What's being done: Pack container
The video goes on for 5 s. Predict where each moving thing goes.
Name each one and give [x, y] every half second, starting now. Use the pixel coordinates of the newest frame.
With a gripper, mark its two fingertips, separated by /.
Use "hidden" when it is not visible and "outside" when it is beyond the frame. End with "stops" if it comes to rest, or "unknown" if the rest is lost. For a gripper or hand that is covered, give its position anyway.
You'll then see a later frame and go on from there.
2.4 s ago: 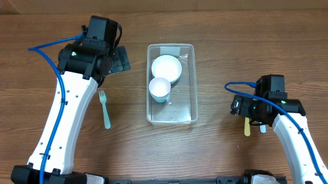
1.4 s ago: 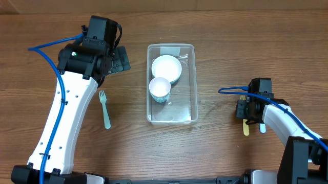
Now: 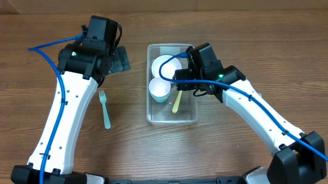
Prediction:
light blue plastic fork: [261, 113] [261, 113] [261, 113] [259, 112] [252, 109] [252, 109] [253, 110] [228, 96] [202, 82] [190, 81] [184, 95]
robot's right gripper: [173, 80]/[190, 78] [273, 88]/[302, 102] [253, 105]/[274, 114] [237, 108]/[255, 116] [249, 110]/[255, 113] [249, 106]/[257, 109] [252, 108]/[255, 109] [246, 95]/[249, 96] [202, 75]/[205, 75] [187, 77]/[194, 76] [218, 69]/[238, 71]

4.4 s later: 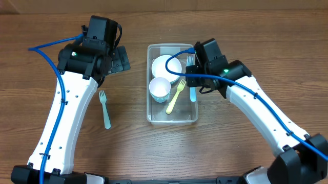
light blue plastic fork: [191, 78] [186, 92] [184, 95] stops
robot's left gripper: [91, 68]/[120, 60] [91, 68]/[120, 60] [91, 68]/[120, 60] [88, 77]/[118, 70] [78, 113]/[108, 103] [92, 104]/[117, 92] [93, 102]/[115, 92] [104, 109]/[116, 103] [103, 108]/[108, 106] [102, 108]/[108, 106] [103, 104]/[105, 103]
robot's right gripper: [190, 76]/[193, 76] [197, 78]/[214, 77] [259, 64]/[290, 74] stops

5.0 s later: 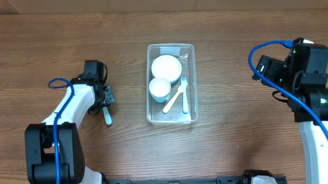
teal plastic fork: [104, 106] [105, 101] [106, 102] [106, 102] hidden hidden [107, 101] stops
robot's left gripper: [103, 104]/[105, 103] [114, 85]/[122, 83] [102, 110]/[116, 103] [102, 113]/[109, 109] [102, 108]/[106, 106] [102, 104]/[103, 103] [99, 98]/[111, 91] [106, 99]/[108, 98] [99, 91]/[105, 88] [104, 109]/[111, 104] [106, 109]/[108, 108]

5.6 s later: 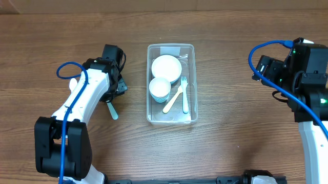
teal plastic fork: [108, 101] [108, 101] hidden [108, 102] [108, 102] [107, 102] [134, 87] [163, 71] [180, 83] [180, 98] [176, 108]
robot's left gripper: [109, 96]/[116, 93] [109, 108]/[115, 105] [117, 116]/[125, 110] [102, 98]/[113, 91] [102, 107]/[112, 101] [106, 101]/[107, 101] [114, 80]/[115, 80] [162, 65]/[164, 65] [180, 75]/[181, 75] [175, 78]/[191, 77] [79, 88]/[101, 81]

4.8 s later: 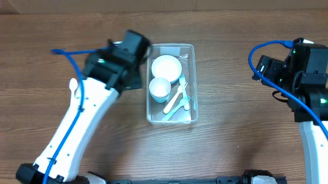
white plastic spoon: [73, 96] [73, 96] [74, 96] [77, 95] [77, 94] [77, 94] [81, 93] [80, 93] [80, 93] [78, 90] [95, 77]
robot's left gripper: [114, 82]/[134, 78] [44, 110]/[60, 97] [43, 130]/[64, 113] [56, 125]/[77, 110] [59, 111]/[80, 95] [70, 108]/[87, 96] [82, 97]/[89, 93] [81, 98]/[84, 96] [79, 95]/[85, 92] [81, 95]/[83, 94] [87, 75]/[89, 74]

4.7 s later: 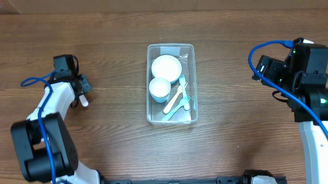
white plastic spoon: [77, 88] [101, 73] hidden [174, 100] [176, 101] stops
robot's left gripper: [78, 90]/[80, 88] [114, 70]/[116, 69] [165, 77]/[167, 78] [171, 83]/[183, 86] [86, 56]/[121, 52] [68, 60]/[102, 51] stops
robot's right gripper: [259, 64]/[290, 74] [259, 64]/[290, 74] [259, 64]/[290, 74] [259, 64]/[290, 74] [259, 64]/[290, 74] [259, 64]/[290, 74] [265, 65]/[298, 75] [282, 113]/[320, 113] [239, 101]/[267, 96] [230, 104]/[254, 101] [229, 105]/[253, 102]

